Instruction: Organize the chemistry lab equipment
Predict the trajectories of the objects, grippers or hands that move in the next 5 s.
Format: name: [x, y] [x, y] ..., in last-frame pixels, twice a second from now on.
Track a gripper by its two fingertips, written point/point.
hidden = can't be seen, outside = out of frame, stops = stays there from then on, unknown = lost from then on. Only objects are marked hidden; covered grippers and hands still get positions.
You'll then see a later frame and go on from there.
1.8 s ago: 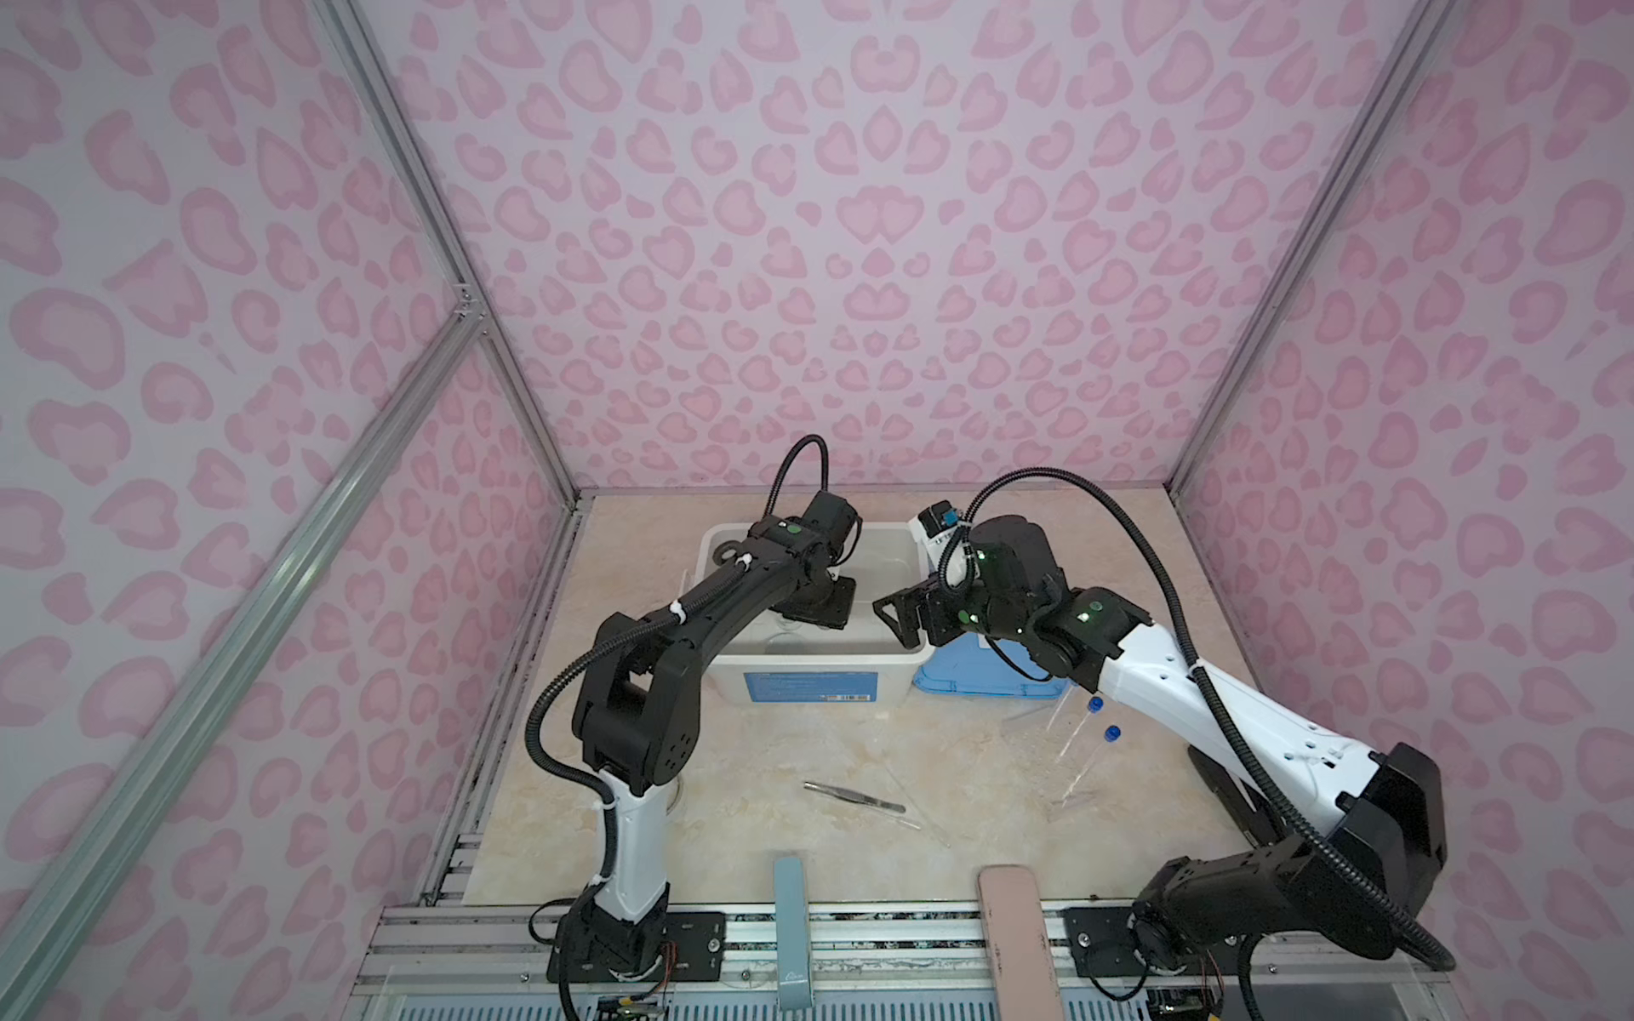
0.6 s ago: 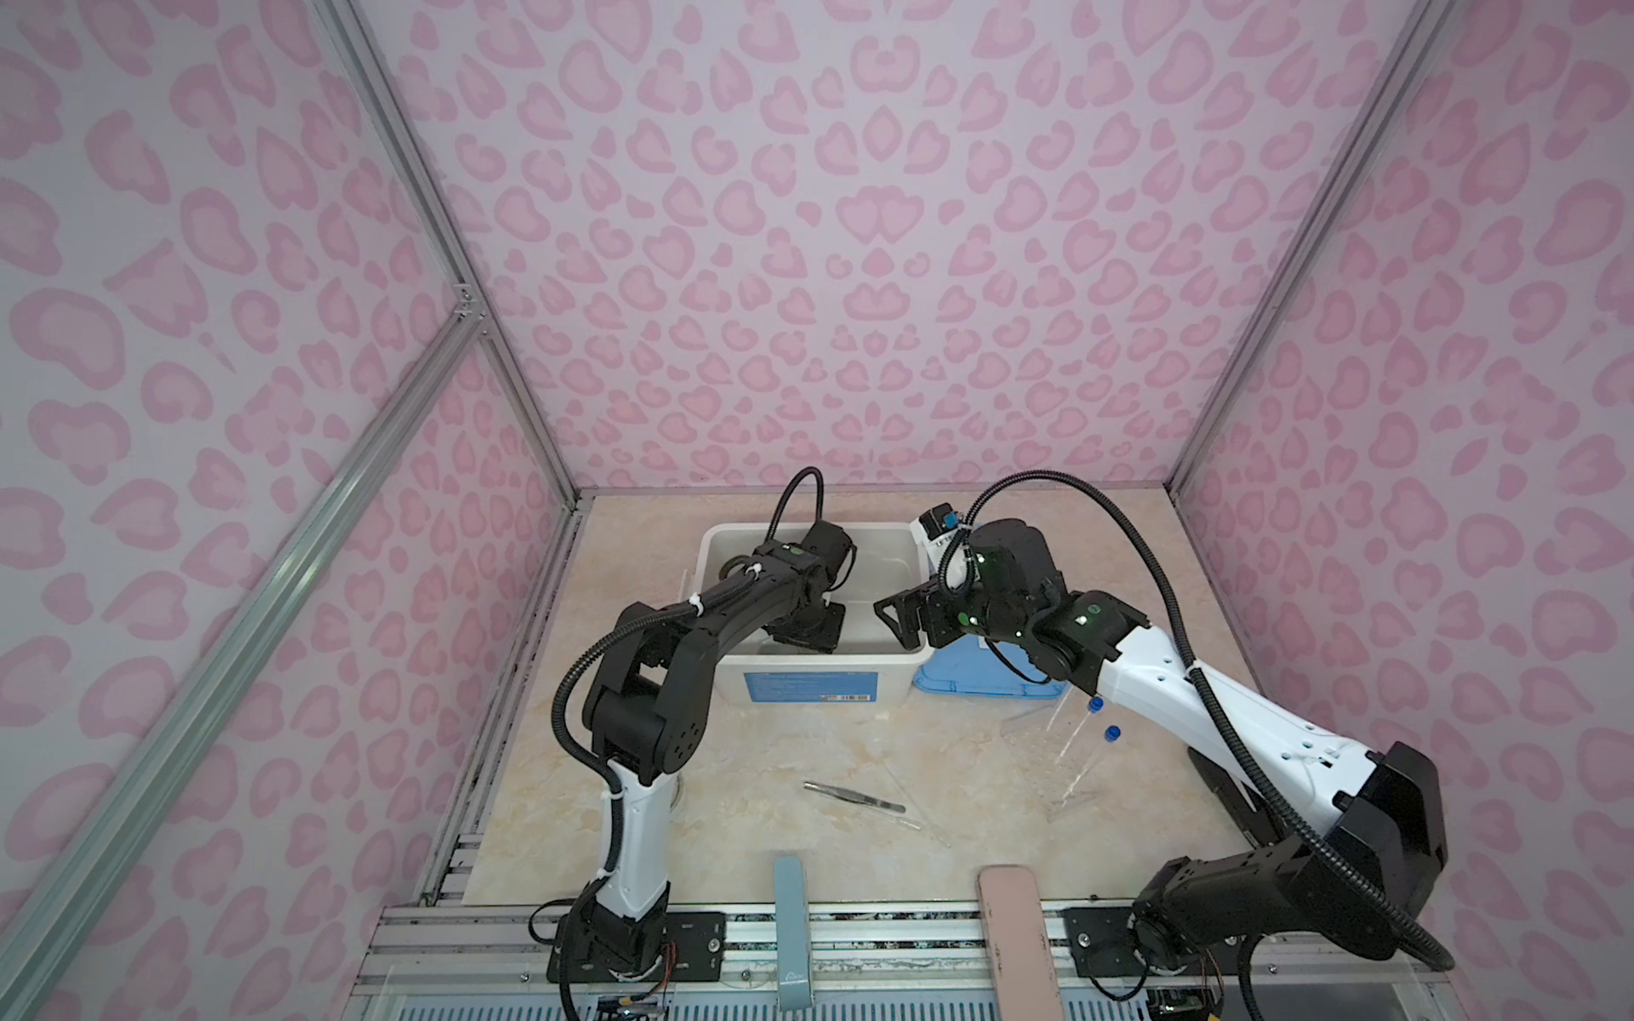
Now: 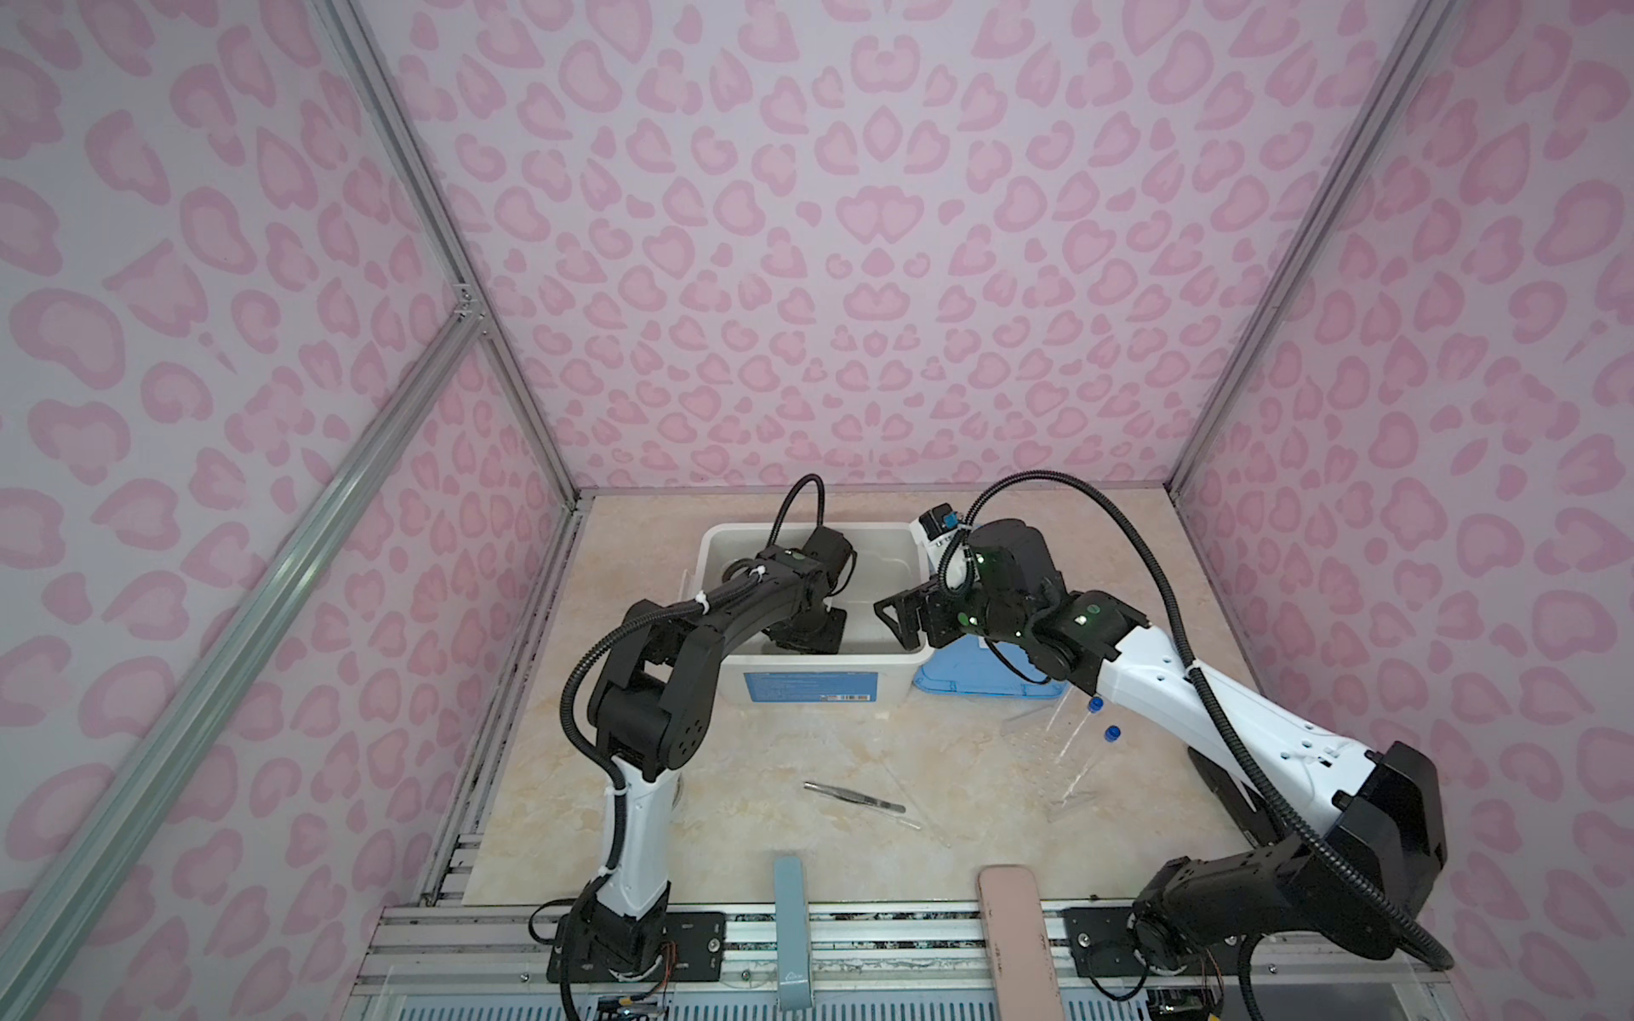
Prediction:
robot's left gripper: [803, 645]/[829, 650] [804, 645]/[831, 650] [793, 626]/[843, 637] [796, 593]/[851, 601] [806, 613]/[857, 615] [826, 754]/[859, 745] [839, 801]/[857, 783] [838, 802]/[851, 788] [847, 787]/[855, 779] [860, 773]/[864, 770] [838, 785]/[865, 767]
robot's right gripper: [877, 607]/[929, 582] [878, 606]/[931, 581] [880, 607]/[933, 582] [886, 600]/[941, 574] [925, 635]/[981, 601] [956, 711]/[1010, 677] [954, 727]/[1007, 694] [955, 725]/[1009, 693] [957, 724]/[1012, 692] stops

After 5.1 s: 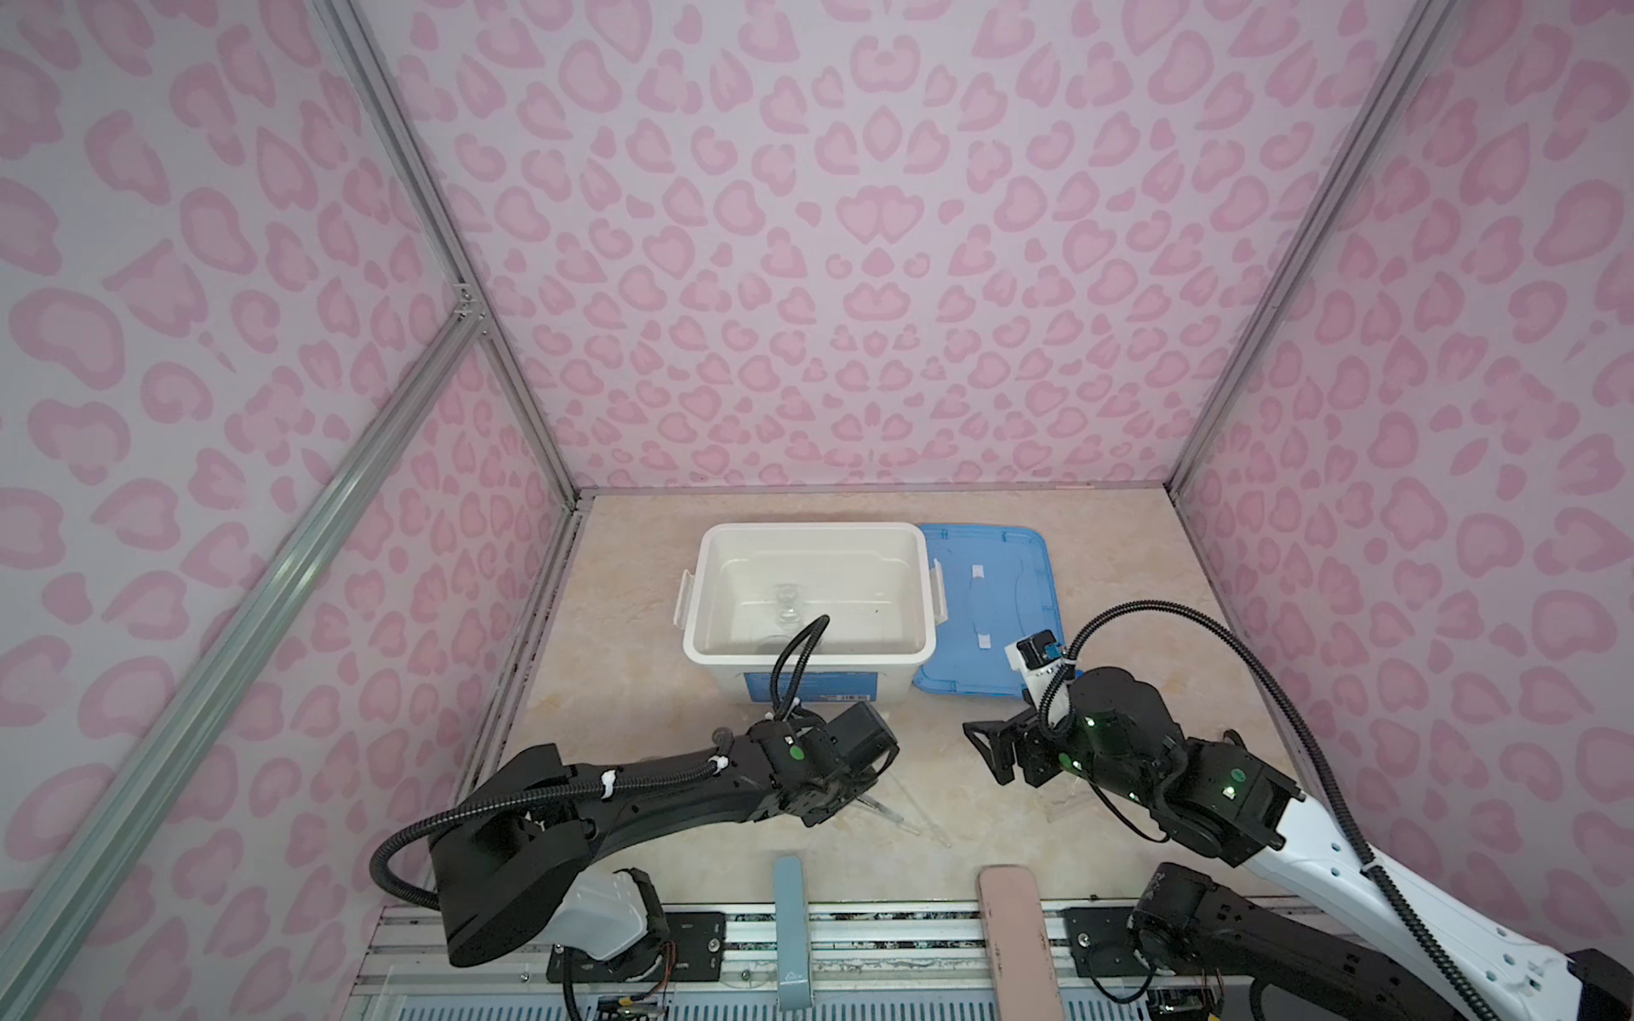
metal tweezers: [858, 799] [864, 797] [870, 796] [859, 779] [843, 739] [838, 650] [841, 597] [841, 607] [838, 618] [835, 625] hidden
robot's left gripper: [834, 790]/[861, 770] [844, 793]/[858, 781] [861, 784]/[867, 779] [851, 765]/[857, 761] [840, 728]/[846, 725] [820, 586]/[827, 585] [850, 568]/[857, 568] [842, 591]/[848, 592] [840, 607]/[846, 607] [835, 623]/[841, 623] [829, 627]/[849, 627]
robot's right gripper: [965, 728]/[1021, 696] [961, 731]/[1016, 699] [965, 728]/[1021, 696] [963, 724]/[1020, 692] [950, 698]/[1006, 664] [927, 615]/[986, 590] [902, 584]/[957, 565] [885, 591]/[933, 571] stops

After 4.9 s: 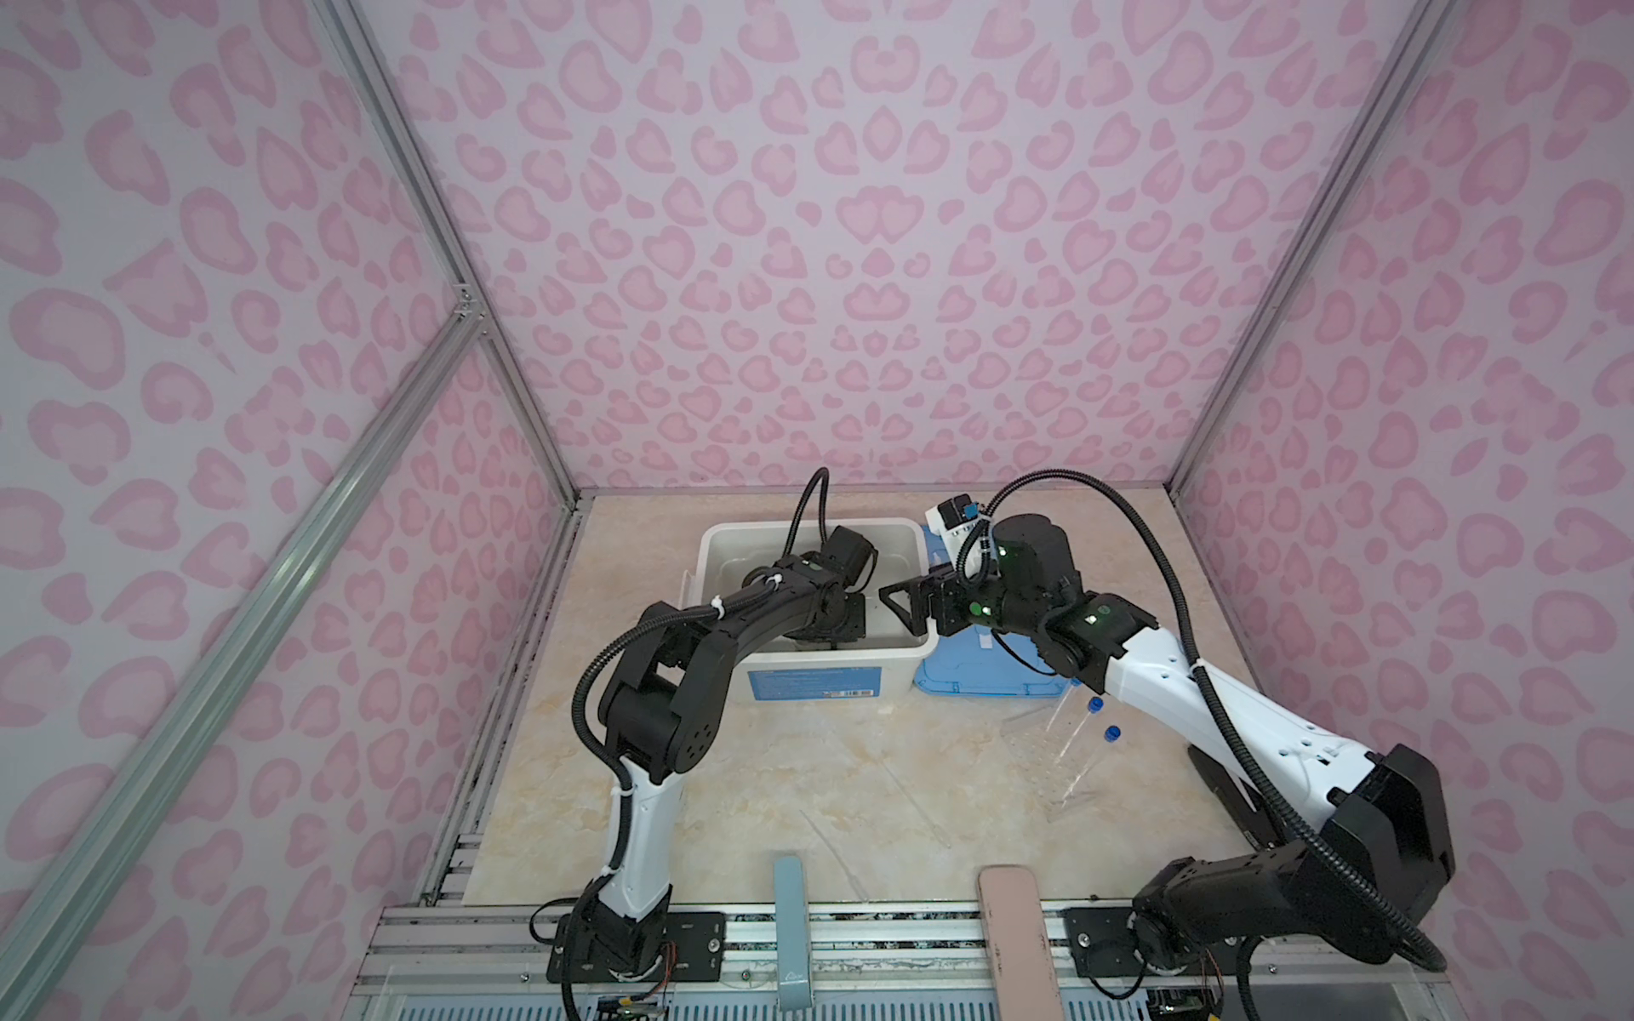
robot's left gripper: [830, 629]/[849, 628] [823, 606]/[850, 605] [808, 568]/[875, 563] [841, 732]/[893, 725] [852, 848]/[886, 838] [846, 890]/[878, 878] [850, 893]/[869, 884] [854, 890]/[866, 885] [858, 876]/[859, 876] [832, 818]/[834, 817] [805, 699]/[807, 698]
robot's right gripper: [881, 593]/[928, 574] [884, 592]/[931, 572] [908, 585]/[962, 558] [952, 641]/[1010, 612] [952, 689]/[1007, 652] [953, 685]/[1010, 649] [955, 682]/[1013, 646] [960, 680]/[1018, 644] [958, 685]/[1016, 650] [947, 688]/[1002, 653] [929, 641]/[982, 611]

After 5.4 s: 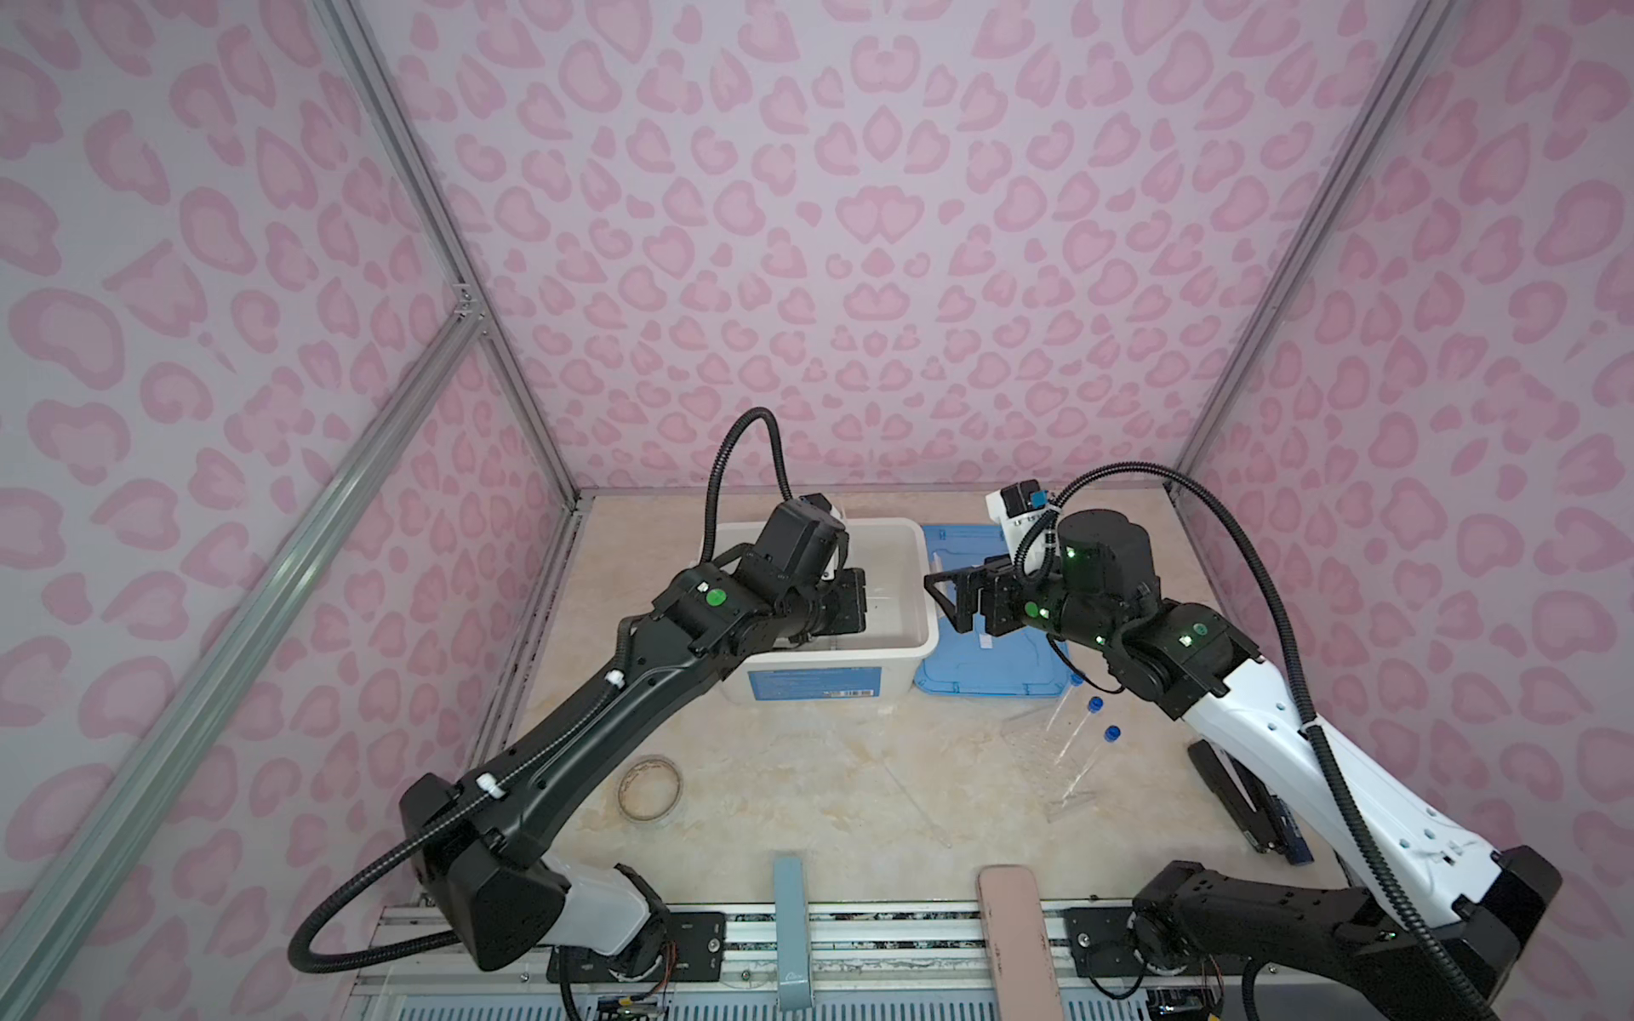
robot's left gripper: [857, 600]/[859, 600] [893, 587]/[894, 587] [899, 615]/[900, 614] [896, 636]/[897, 636] [892, 646]/[893, 645] [888, 651]/[889, 651] [878, 647]/[892, 647] [850, 628]/[895, 628] [827, 594]/[889, 590] [856, 690]/[921, 677] [886, 794]/[928, 764]
robot's right gripper: [928, 579]/[986, 563] [930, 571]/[987, 559] [923, 579]/[978, 563] [904, 590]/[958, 569] [902, 592]/[957, 570] [904, 592]/[959, 570] [906, 594]/[961, 572] [911, 590]/[967, 568] [931, 583]/[991, 559] [976, 654]/[1037, 625] [993, 692]/[1056, 666]

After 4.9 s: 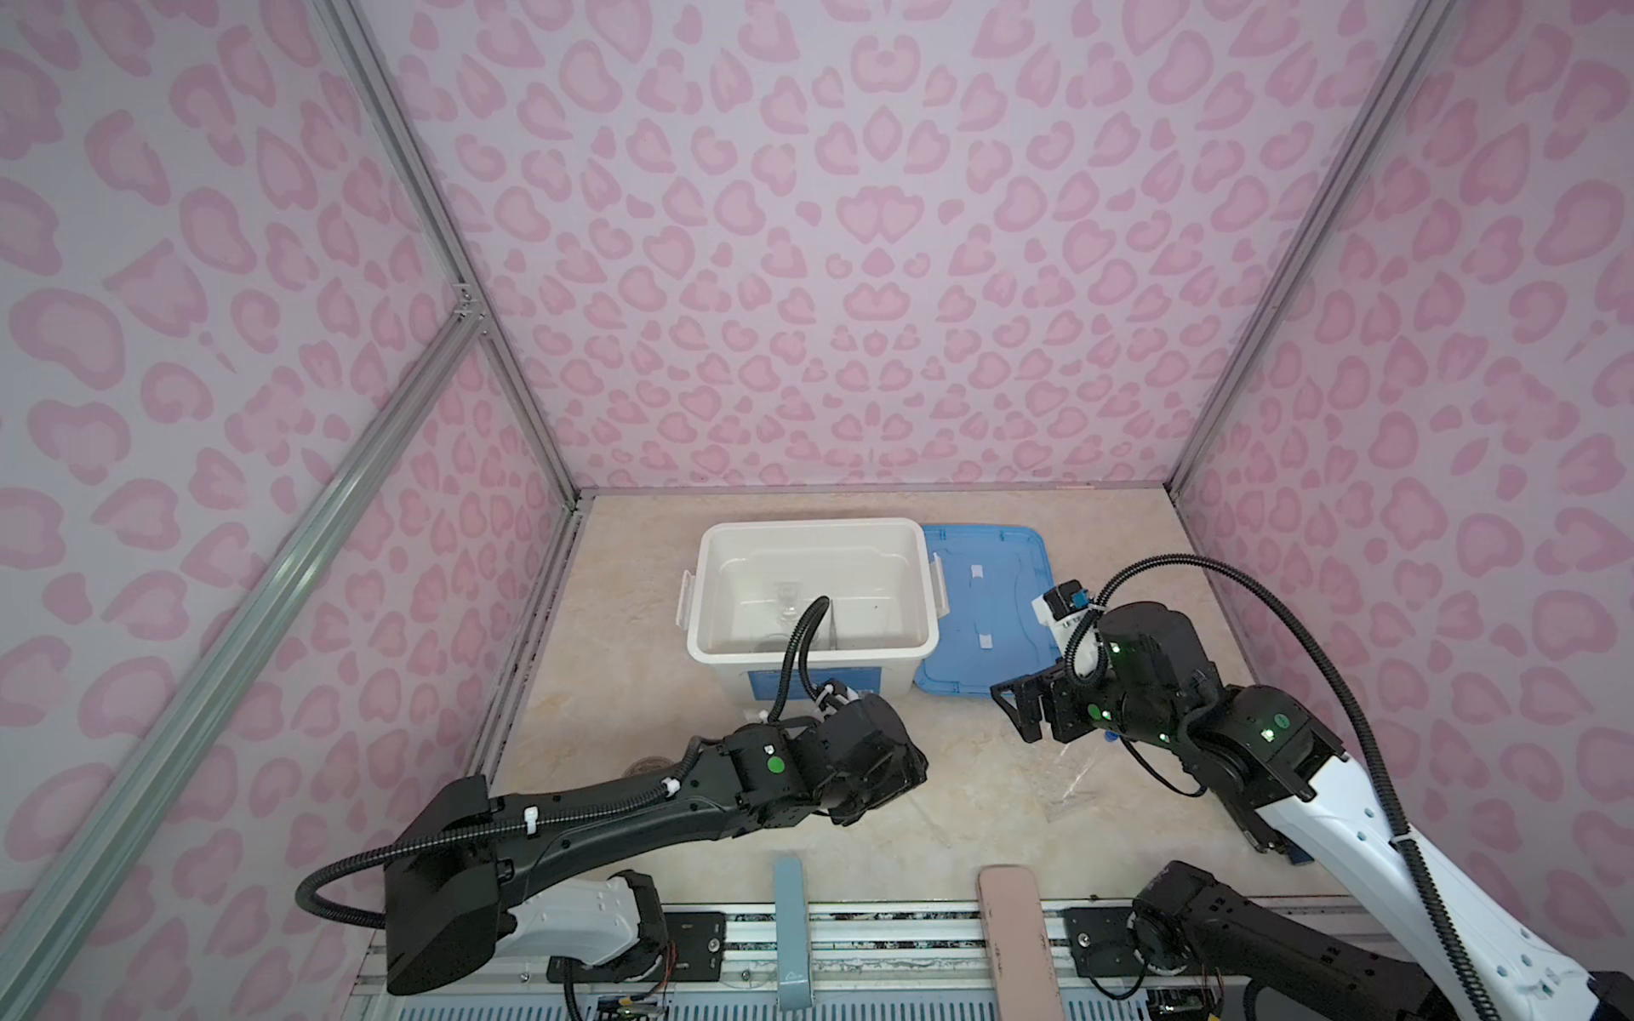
robot's left gripper: [880, 786]/[925, 759] [913, 838]/[945, 806] [930, 843]/[950, 821] [940, 849]/[952, 836] [942, 854]/[948, 847] [943, 852]/[945, 850] [933, 823]/[934, 822] [850, 765]/[852, 764] [838, 672]/[840, 671] [877, 616]/[878, 616] [893, 618]/[894, 618]
robot's right gripper: [993, 692]/[1055, 666] [993, 700]/[1054, 674] [993, 699]/[1055, 673] [990, 696]/[1052, 671] [994, 693]/[1056, 668] [994, 692]/[1057, 667] [993, 681]/[1056, 656] [976, 666]/[1035, 639] [947, 620]/[1005, 593] [923, 585]/[981, 564] [920, 580]/[975, 562]

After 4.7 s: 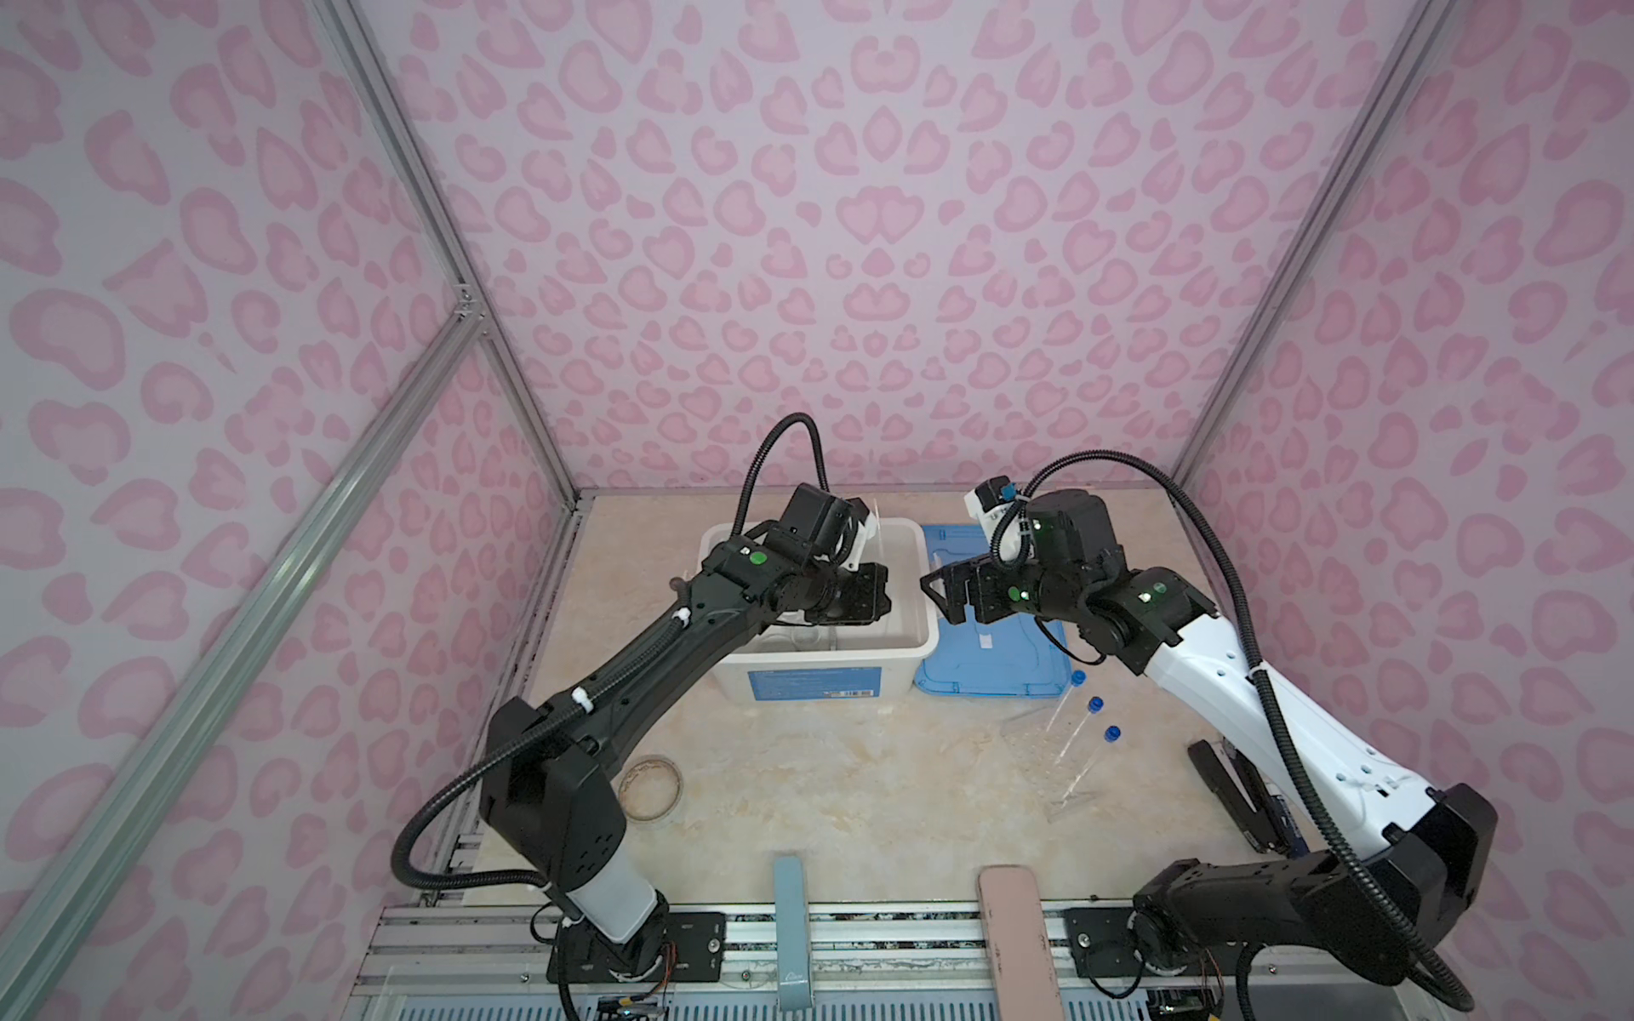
robot's left gripper: [888, 606]/[889, 606] [891, 618]/[892, 618] [900, 632]/[902, 631] [900, 647]/[901, 647] [891, 661]/[894, 661] [874, 657]/[895, 656] [854, 634]/[901, 634] [836, 597]/[894, 597] [861, 598]/[917, 592] stops
robot's right gripper: [922, 583]/[978, 565] [916, 581]/[970, 561] [897, 579]/[948, 558] [889, 585]/[939, 563] [888, 582]/[938, 561] [890, 581]/[940, 559] [891, 577]/[944, 554] [935, 556]/[993, 538] [1008, 564]/[1070, 564] [1053, 591]/[1095, 596] [1055, 608]/[1081, 610]

